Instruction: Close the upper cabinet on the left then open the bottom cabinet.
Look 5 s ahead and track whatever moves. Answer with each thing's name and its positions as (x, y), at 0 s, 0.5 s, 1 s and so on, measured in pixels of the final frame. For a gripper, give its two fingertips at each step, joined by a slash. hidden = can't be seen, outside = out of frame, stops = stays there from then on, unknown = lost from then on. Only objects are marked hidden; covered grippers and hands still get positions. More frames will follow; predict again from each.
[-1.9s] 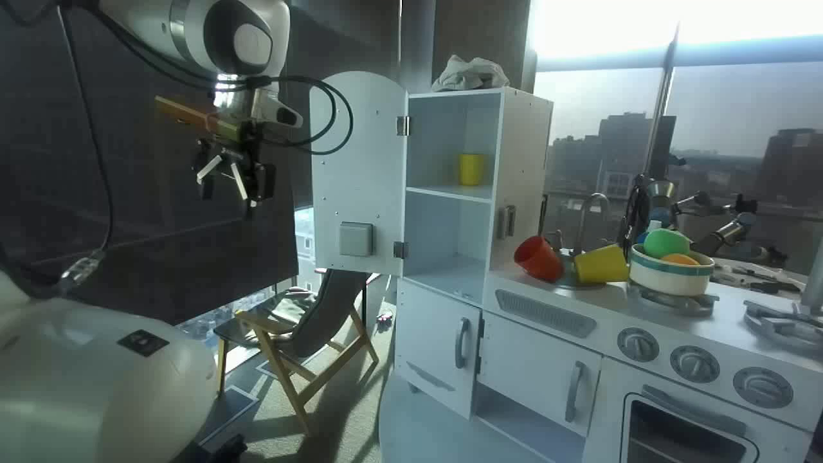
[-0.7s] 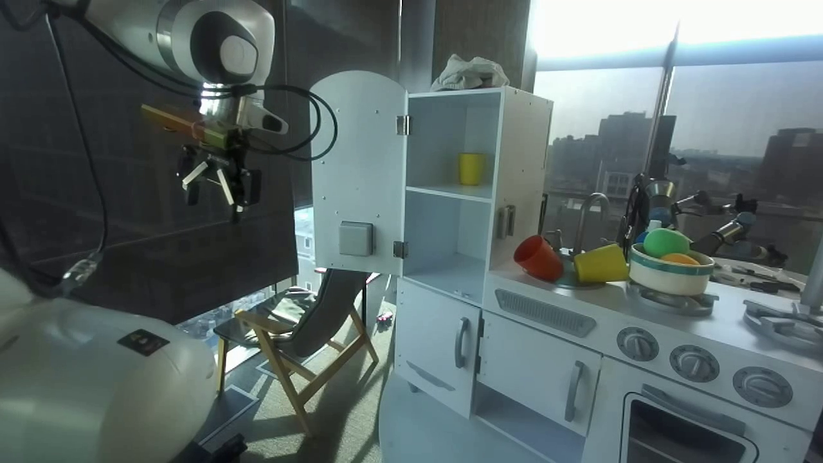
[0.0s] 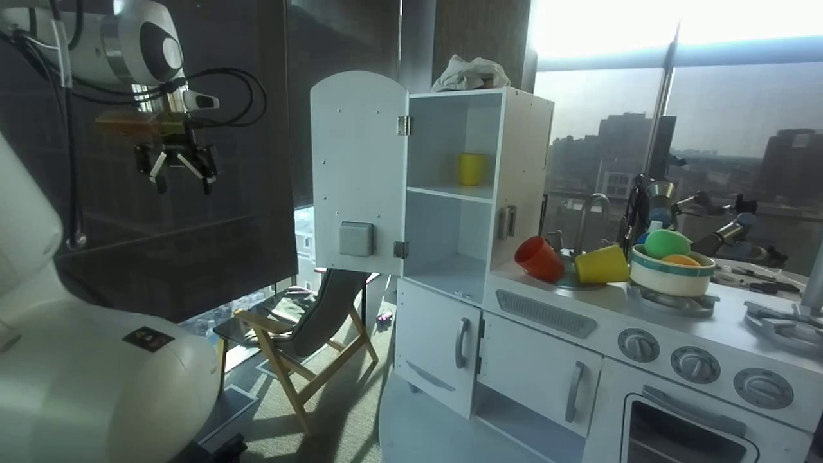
white arched cabinet door: (360, 174) (360, 174) (363, 174) (364, 174) (364, 174) (368, 174) (364, 174) (359, 175) (385, 179) (424, 184) (439, 185)
gripper: (210, 193)/(167, 193) (257, 163)/(224, 173) (275, 132)/(248, 148) (295, 118)/(271, 136) (316, 111)/(293, 129) (324, 111)/(303, 129) (318, 110)/(295, 127) (311, 112)/(287, 129) (342, 134)/(317, 153) (369, 153)/(344, 168) (398, 191)/(373, 194)

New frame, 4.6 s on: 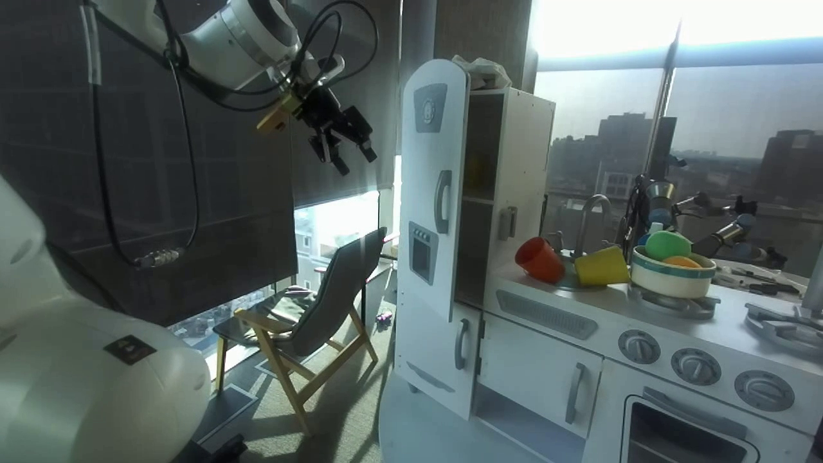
white arched cabinet door: (432, 185) (441, 185) stops
gripper: (374, 159)/(349, 173) (401, 202)/(377, 201) (409, 253)/(387, 241) (381, 279)/(361, 261) (376, 278)/(354, 260) (392, 299)/(372, 282) (447, 319)/(420, 308) (469, 342)/(437, 335) (496, 349)/(459, 346) (481, 371)/(443, 366) (475, 368)/(436, 362)

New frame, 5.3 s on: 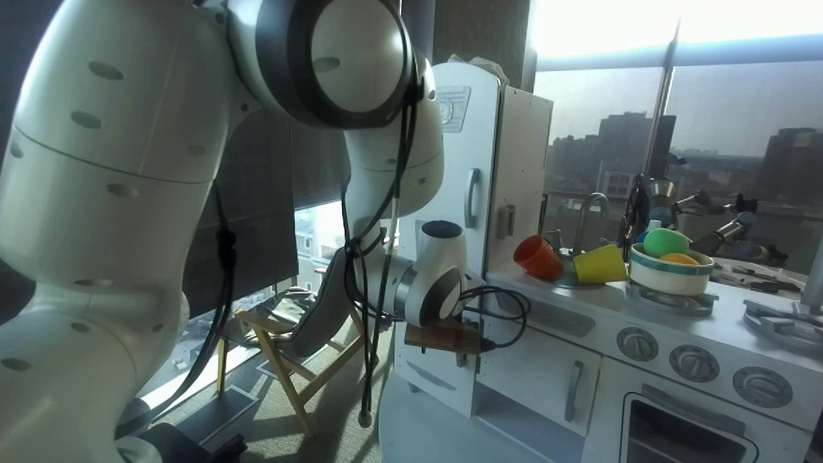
gripper: (463, 356)/(425, 351) (462, 337)/(426, 334) (462, 336)/(447, 335) (461, 337)/(455, 336) (467, 335)/(442, 330) (464, 333)/(453, 331) (462, 334)/(456, 333) (458, 338)/(452, 336) (453, 341)/(447, 339) (444, 348)/(439, 346) (433, 355)/(424, 353)

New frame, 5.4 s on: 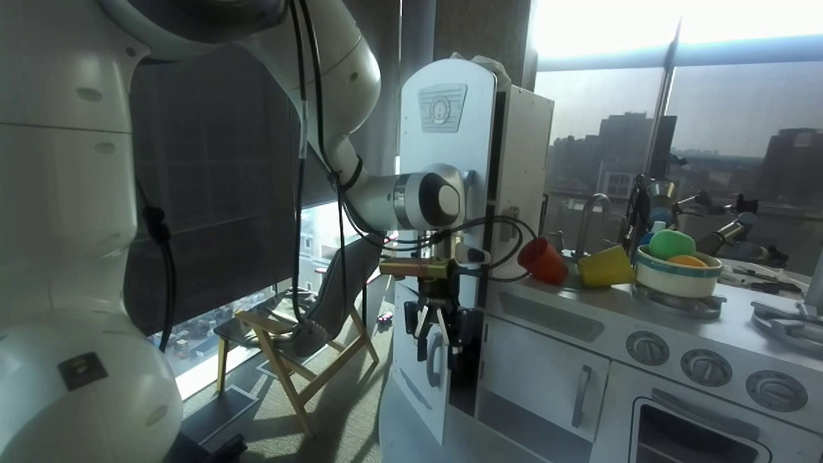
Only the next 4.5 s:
white rectangular cabinet door: (420, 358) (420, 358) (419, 358) (417, 359) (398, 363) (378, 364) (363, 356) (355, 346) (351, 336) (351, 331)
gripper: (453, 368)/(425, 361) (497, 347)/(460, 336) (495, 355)/(462, 341) (488, 360)/(454, 345) (462, 360)/(425, 349) (433, 354)/(396, 349) (412, 341)/(376, 338) (416, 334)/(381, 329) (441, 326)/(407, 317) (444, 324)/(414, 309)

